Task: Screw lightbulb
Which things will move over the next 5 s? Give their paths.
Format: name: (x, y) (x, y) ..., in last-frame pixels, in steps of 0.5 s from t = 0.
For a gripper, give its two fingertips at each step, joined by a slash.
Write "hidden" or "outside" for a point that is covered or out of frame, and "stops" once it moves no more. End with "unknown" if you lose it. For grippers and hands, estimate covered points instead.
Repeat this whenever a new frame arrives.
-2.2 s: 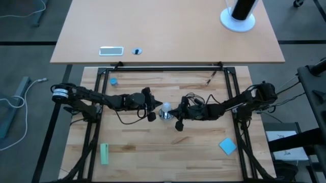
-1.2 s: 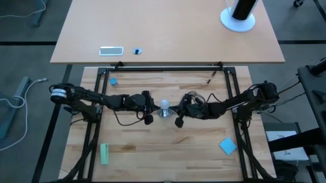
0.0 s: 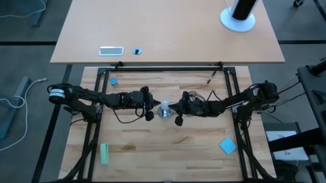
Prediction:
white light bulb: (165, 105) (165, 105) (165, 105) (165, 105) (165, 104) (165, 104) (166, 105) (166, 104) (164, 108) (164, 123) (166, 133)
robot's left gripper: (160, 104)/(160, 104) (160, 107)/(160, 107) (161, 107)/(161, 107) (162, 99)/(162, 99) (162, 101)/(162, 101) (161, 103)/(161, 103) (161, 107)/(161, 107) (161, 105)/(161, 105) (157, 107)/(157, 107) (157, 108)/(157, 108) (157, 112)/(157, 112)
robot's right gripper: (168, 105)/(168, 105) (169, 104)/(169, 104) (169, 107)/(169, 107) (169, 107)/(169, 107) (168, 107)/(168, 107) (169, 105)/(169, 105) (170, 103)/(170, 103) (170, 102)/(170, 102) (173, 104)/(173, 104) (173, 107)/(173, 107) (175, 130)/(175, 130)

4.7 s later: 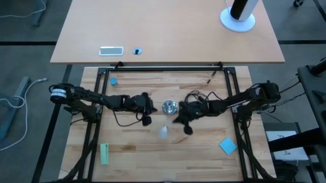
white light bulb: (164, 132) (167, 134) (170, 136) (168, 138) (159, 139) (152, 138) (158, 139) (165, 139) (169, 138) (165, 139) (156, 139)
robot's left gripper: (157, 111)/(157, 111) (157, 113)/(157, 113) (160, 112)/(160, 112) (150, 113)/(150, 113) (138, 113)/(138, 113) (135, 114)/(135, 114) (132, 109)/(132, 109) (133, 109)/(133, 109) (135, 110)/(135, 111) (137, 112)/(137, 113) (138, 113)/(138, 114)
robot's right gripper: (172, 124)/(172, 124) (175, 130)/(175, 129) (176, 122)/(175, 121) (185, 119)/(185, 119) (191, 116)/(191, 116) (199, 114)/(199, 114) (208, 109)/(208, 109) (225, 109)/(225, 109) (223, 109)/(223, 109) stops

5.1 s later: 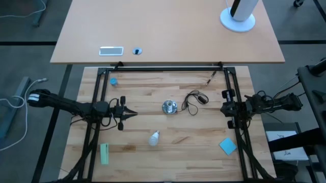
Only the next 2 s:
white light bulb: (154, 139) (159, 139) (163, 140) (167, 139) (164, 139)

